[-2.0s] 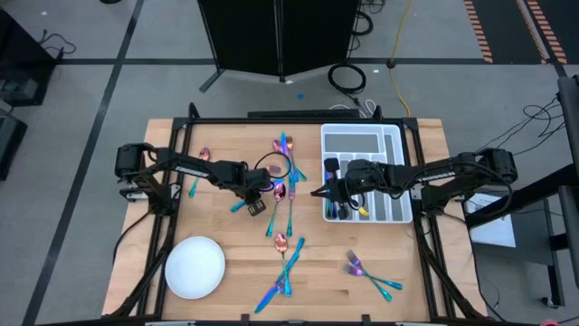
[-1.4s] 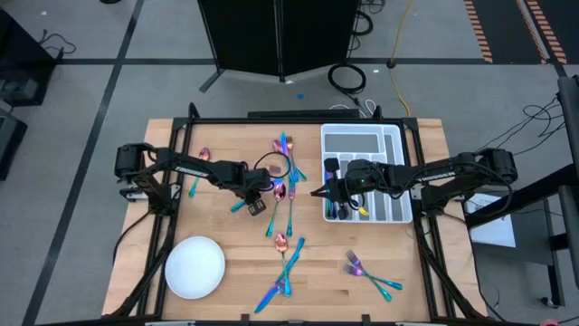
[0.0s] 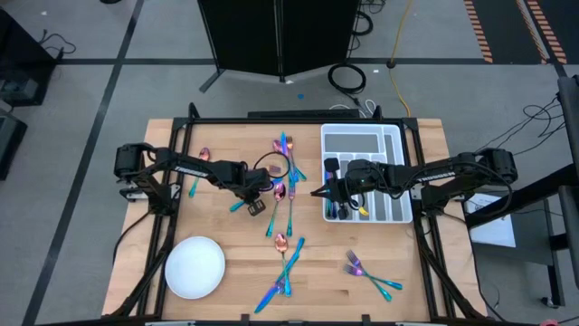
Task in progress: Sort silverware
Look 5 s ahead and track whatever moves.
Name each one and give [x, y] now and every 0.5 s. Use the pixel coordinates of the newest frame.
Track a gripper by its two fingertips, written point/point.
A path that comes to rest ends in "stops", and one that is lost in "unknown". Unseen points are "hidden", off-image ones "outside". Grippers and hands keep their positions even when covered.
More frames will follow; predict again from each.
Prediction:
robot's left gripper: [254, 194]/[255, 196] [254, 194]/[255, 195] [254, 194]/[255, 195] [254, 194]/[255, 195] [255, 186]/[255, 187] [240, 187]/[241, 188] [237, 166]/[238, 168] [236, 158]/[240, 165] [242, 177]/[245, 185] [242, 182]/[244, 190] [241, 187]/[243, 194]
robot's right gripper: [311, 194]/[311, 194] [311, 194]/[311, 194] [311, 194]/[311, 194] [306, 199]/[306, 199] [281, 202]/[281, 202] [262, 209]/[261, 206] [256, 201]/[253, 192] [254, 193]/[251, 185] [251, 197]/[248, 189] [253, 198]/[251, 192] [251, 192]/[251, 192]

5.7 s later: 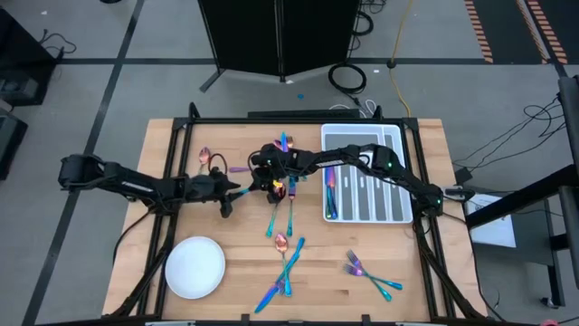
robot's left gripper: [241, 187]/[244, 194] [240, 189]/[242, 196] [232, 196]/[233, 196] [236, 193]/[236, 193] [231, 196]/[231, 196] stops

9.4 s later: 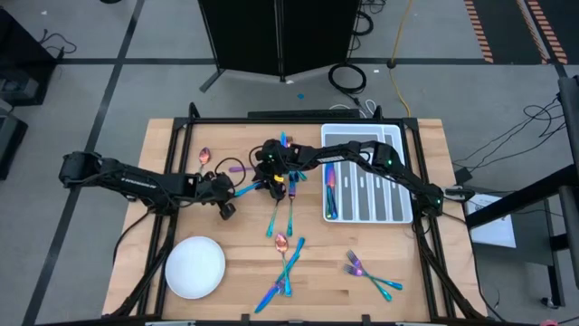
robot's left gripper: [230, 199]/[230, 199] [229, 199]/[229, 199] [232, 196]/[232, 196] [239, 180]/[239, 181] [246, 182]/[247, 184] [244, 184]/[244, 185] [249, 180]/[250, 181] [256, 177]/[259, 184] [259, 180]/[262, 187] stops
robot's right gripper: [254, 188]/[252, 181] [256, 189]/[254, 183] [255, 186]/[255, 185] [252, 185]/[252, 185] [260, 177]/[260, 177] [273, 179]/[273, 179] [267, 181]/[267, 181] [269, 184]/[269, 184] [281, 175]/[281, 175] [295, 167]/[295, 167] [298, 168]/[298, 168]

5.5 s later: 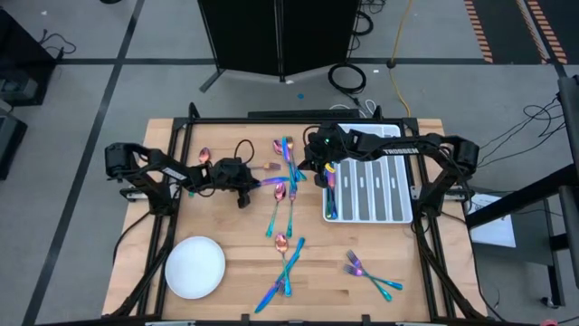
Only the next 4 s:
robot's right gripper: [297, 168]/[297, 168] [297, 168]/[297, 168] [297, 168]/[297, 168] [282, 176]/[282, 176] [265, 179]/[264, 174] [264, 180]/[263, 174] [267, 179]/[267, 179] [269, 178]/[269, 178] [278, 184]/[278, 184]

